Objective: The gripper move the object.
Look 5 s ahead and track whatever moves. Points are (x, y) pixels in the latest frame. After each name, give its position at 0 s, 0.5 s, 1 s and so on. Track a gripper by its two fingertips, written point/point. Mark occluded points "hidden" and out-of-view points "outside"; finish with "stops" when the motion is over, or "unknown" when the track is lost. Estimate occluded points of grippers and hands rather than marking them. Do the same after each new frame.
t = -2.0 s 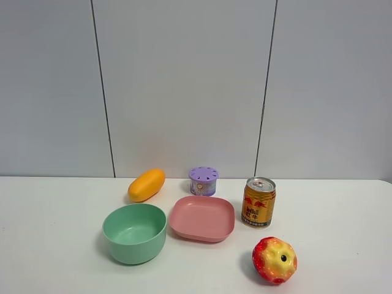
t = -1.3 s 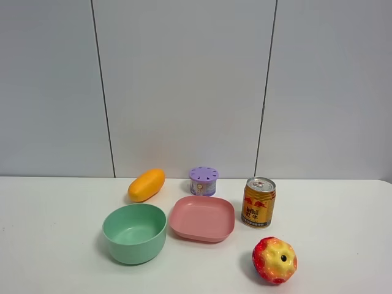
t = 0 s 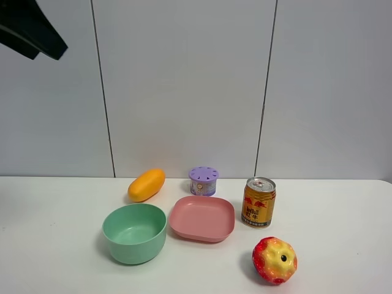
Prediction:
orange mango: (146, 185) (146, 185) (146, 185) (146, 185) (146, 185) (146, 185) (146, 185) (146, 185) (145, 187) (140, 167) (126, 107)
black robot gripper: (33, 59)/(59, 59) (65, 94)/(94, 96) (97, 129)/(129, 134) (123, 159)/(157, 166) (127, 170)/(160, 180) (130, 175)/(161, 187) (132, 180)/(161, 192) (134, 185)/(160, 197) (136, 188)/(158, 200) (132, 168)/(151, 180) (118, 109)/(140, 121)

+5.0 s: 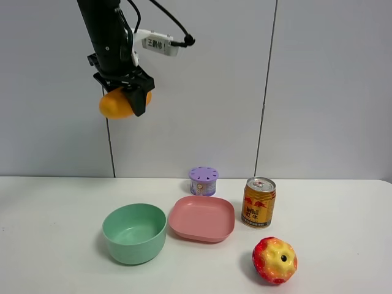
orange mango: (125, 102) (95, 126) (61, 157) (27, 187) (34, 202) (46, 216) (54, 230) (61, 229) (64, 228) stops
black robot gripper: (116, 104)/(139, 116) (82, 129)/(112, 139) (45, 159)/(82, 167) (8, 189)/(52, 196) (16, 204)/(58, 211) (31, 218)/(69, 224) (41, 230)/(78, 236) (47, 230)/(83, 235) (50, 230)/(85, 235) (50, 230)/(85, 235) (47, 233)/(86, 238)

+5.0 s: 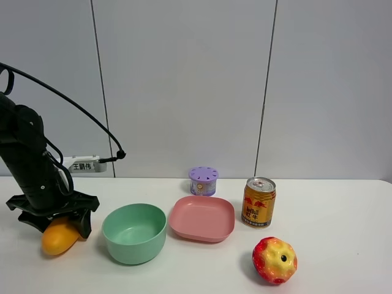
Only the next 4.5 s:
black robot gripper: (47, 233)/(86, 238) (49, 219)/(87, 222) (32, 145)/(66, 149) (0, 27)/(17, 34) outside outside outside outside outside outside

